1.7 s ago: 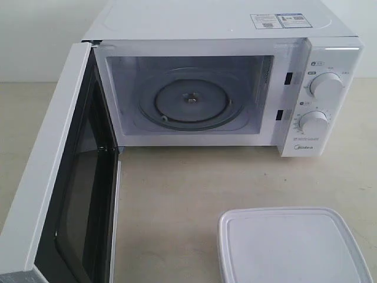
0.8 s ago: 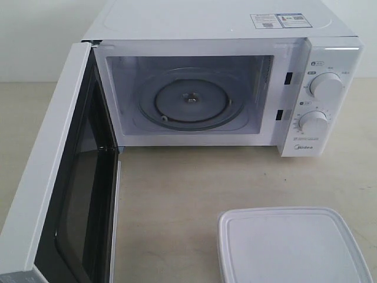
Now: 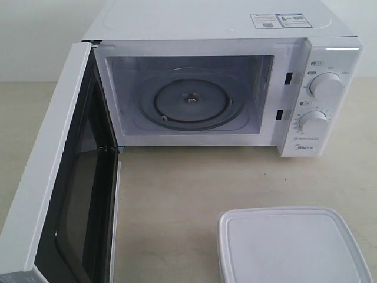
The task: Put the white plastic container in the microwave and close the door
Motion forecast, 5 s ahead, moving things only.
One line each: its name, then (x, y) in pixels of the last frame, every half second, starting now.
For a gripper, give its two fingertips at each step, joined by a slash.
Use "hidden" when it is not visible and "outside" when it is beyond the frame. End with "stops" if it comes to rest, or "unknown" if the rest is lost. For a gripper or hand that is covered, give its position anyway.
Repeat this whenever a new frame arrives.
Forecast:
white plastic container: (293, 259) (293, 259) (293, 259) (293, 259) (293, 259) (293, 259) (293, 259) (280, 240) (264, 214) (263, 208) (262, 203)
robot's right gripper: outside outside outside outside outside (376, 124)/(376, 124) outside outside (296, 188)/(296, 188) (323, 163)/(323, 163) (295, 186)/(295, 186)

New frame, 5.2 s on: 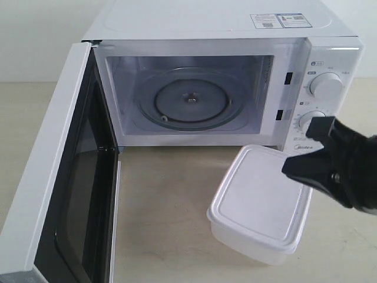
white plastic container: (262, 203) (262, 203) (262, 203) (262, 203) (262, 203) (261, 203) (259, 202) (252, 202) (243, 201) (253, 170) (251, 165)
robot's right gripper: (286, 167)/(286, 168) (320, 126)/(320, 126) (327, 178)/(327, 178) (319, 196)/(330, 215) (303, 207)/(318, 225) (309, 192)/(325, 210) (287, 192)/(303, 210) (295, 199)/(305, 210) (282, 199)/(285, 201) (298, 154)/(299, 156) (309, 167)/(310, 169)

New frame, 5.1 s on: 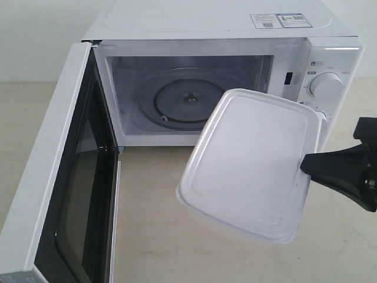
white plastic container: (250, 166) (239, 161) (228, 156) (218, 150) (187, 133) (190, 99) (191, 93) (192, 90) (193, 95) stops
robot's right gripper: (306, 164)/(307, 166) (305, 174)/(306, 176) (278, 156)/(279, 158) (253, 165)/(254, 167) (214, 146)/(215, 148) (211, 109)/(211, 111) (201, 104)/(201, 106) (207, 95)/(208, 100) (183, 89)/(192, 107) (170, 143)/(171, 143) (185, 123)/(185, 123)

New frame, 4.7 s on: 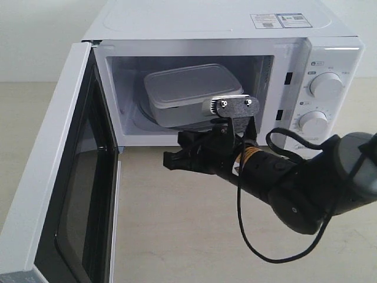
white plastic container: (193, 95) (193, 95) (190, 91) (187, 86) stops
robot's right gripper: (180, 136)/(180, 136) (180, 116)/(180, 116) (172, 102)/(172, 102) (172, 109)/(172, 109) (206, 116)/(206, 116) (236, 86)/(236, 86) (306, 68)/(306, 68) outside outside outside outside

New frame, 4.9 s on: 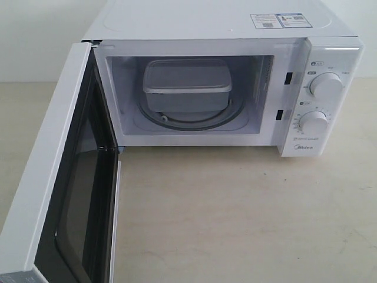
white microwave door: (70, 176) (70, 176) (70, 176) (70, 176) (70, 176) (70, 176) (70, 176) (70, 176) (70, 176) (71, 176) (98, 175)
robot's left gripper: outside outside outside outside outside outside outside outside outside outside (62, 160)/(62, 161)

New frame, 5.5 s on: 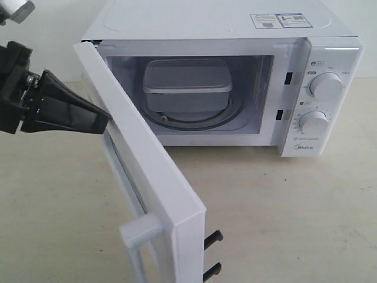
white microwave door: (145, 170) (189, 136) (199, 111) (199, 114) (198, 117) (198, 118) (198, 118) (198, 118) (198, 118) (197, 114) (196, 110)
robot's left gripper: (111, 126)/(112, 128) (145, 77)/(146, 78) (149, 71)/(150, 72) (148, 70)/(149, 71) (149, 62)/(150, 63) (135, 35)/(136, 36) (136, 44)/(137, 46) (121, 18)/(122, 20) (119, 10)/(120, 11) stops
robot's right gripper: outside outside outside outside outside outside outside outside (298, 105)/(298, 105) (317, 84)/(317, 84) (305, 84)/(305, 84)

